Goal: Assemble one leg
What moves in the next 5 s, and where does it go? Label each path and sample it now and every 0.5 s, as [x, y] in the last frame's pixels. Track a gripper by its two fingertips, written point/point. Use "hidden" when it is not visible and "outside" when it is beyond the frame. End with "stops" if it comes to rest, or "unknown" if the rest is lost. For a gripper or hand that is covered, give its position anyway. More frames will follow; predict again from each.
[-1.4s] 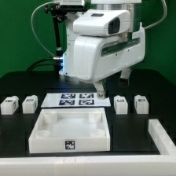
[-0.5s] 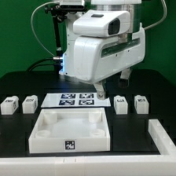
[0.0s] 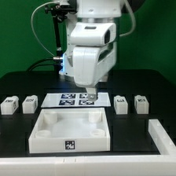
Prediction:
white square tabletop: [71, 130] [70, 130] [70, 130] [70, 130] [70, 130] [108, 135] [112, 137] [117, 139] stops
robot gripper: [93, 101]/[103, 89] [87, 107]/[94, 97] [81, 113]/[84, 106] [75, 119]/[75, 114] [75, 119]/[76, 115] [106, 125]/[105, 120] [110, 127]/[109, 123] [114, 129]/[113, 125] [115, 129]/[113, 122] [115, 128]/[112, 115] [117, 124]/[117, 108]

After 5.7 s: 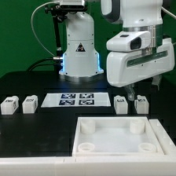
white table leg with tags: [142, 105] [142, 105] [142, 105] [142, 105] [142, 104] [144, 104] [145, 104] [144, 104] [140, 80] [142, 76] [143, 65]
robot gripper: [132, 100]/[155, 90] [132, 97]/[164, 93] [132, 97]/[164, 94] [131, 98]/[163, 97] [132, 101]/[160, 101] [135, 104]/[156, 103] [138, 106]/[152, 105] [138, 105]/[152, 105] [133, 82]/[149, 81] [133, 76]/[152, 73] [132, 61]/[155, 57]

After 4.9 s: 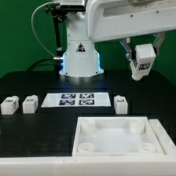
white table leg with tags: [143, 61] [144, 80] [153, 105] [151, 113] [149, 120] [147, 128] [145, 128] [145, 128] [145, 128] [146, 128] [147, 128]
robot gripper: [132, 58]/[155, 54] [133, 72]/[155, 67] [140, 98]/[164, 92] [137, 106]/[164, 100] [134, 113]/[164, 108] [131, 121]/[163, 116] [127, 122]/[168, 115] [126, 120]/[167, 114] [122, 115]/[164, 108] [127, 117]/[162, 110] [132, 119]/[160, 113]

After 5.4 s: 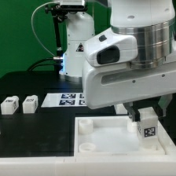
white square tabletop: [116, 139] [118, 139] [119, 139] stops
white table leg with tags: [148, 128] [151, 129] [154, 129] [156, 129] [157, 129] [157, 129] [155, 129] [155, 129] [157, 130] stops
robot gripper: [137, 120]/[159, 115] [142, 116]/[160, 117] [147, 113]/[162, 118] [145, 110]/[166, 120] [137, 112]/[174, 120] [139, 119]/[174, 119] [143, 119]/[170, 122] [148, 118]/[169, 127] [153, 117]/[169, 131] [143, 118]/[174, 128] [131, 124]/[174, 122]

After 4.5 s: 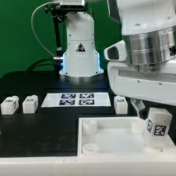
white table leg with tags: [157, 130] [157, 130] [152, 130] [153, 130] [153, 131] [154, 131] [154, 131] [153, 131] [152, 131] [154, 132] [154, 132]
robot gripper: [143, 118]/[174, 128] [131, 124]/[174, 122] [139, 123]/[164, 125] [141, 121]/[156, 129] [149, 122]/[152, 133] [138, 124]/[162, 127] [128, 126]/[172, 122] [131, 124]/[165, 125] [138, 121]/[158, 128] [146, 119]/[156, 130] [133, 119]/[174, 128]

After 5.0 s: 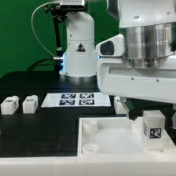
robot gripper: [133, 119]/[174, 128] [131, 125]/[174, 123] [138, 121]/[166, 126] [144, 119]/[155, 130] [142, 120]/[171, 134] [137, 123]/[174, 131] [138, 126]/[174, 126] [142, 125]/[165, 128] [146, 123]/[157, 131] [146, 122]/[157, 131] [140, 124]/[166, 128]

